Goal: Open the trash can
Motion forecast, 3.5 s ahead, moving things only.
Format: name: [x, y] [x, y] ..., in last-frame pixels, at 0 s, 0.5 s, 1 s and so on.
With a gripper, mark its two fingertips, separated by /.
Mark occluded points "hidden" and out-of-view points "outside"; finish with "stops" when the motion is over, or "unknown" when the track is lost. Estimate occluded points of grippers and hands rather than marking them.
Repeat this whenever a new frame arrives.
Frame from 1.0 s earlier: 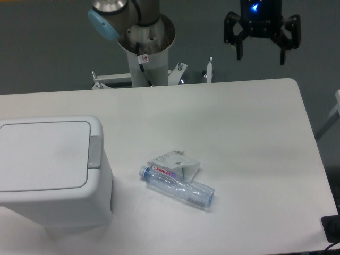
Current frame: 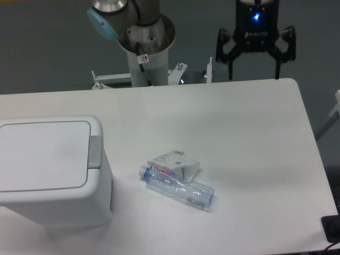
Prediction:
white trash can lid: [44, 156] [44, 156] [44, 156] [44, 156] [44, 156] [44, 156] [41, 154] [14, 139]
gripper: [275, 75]/[233, 76] [239, 113]/[195, 120] [156, 148]/[115, 152] [139, 155]/[99, 158] stops

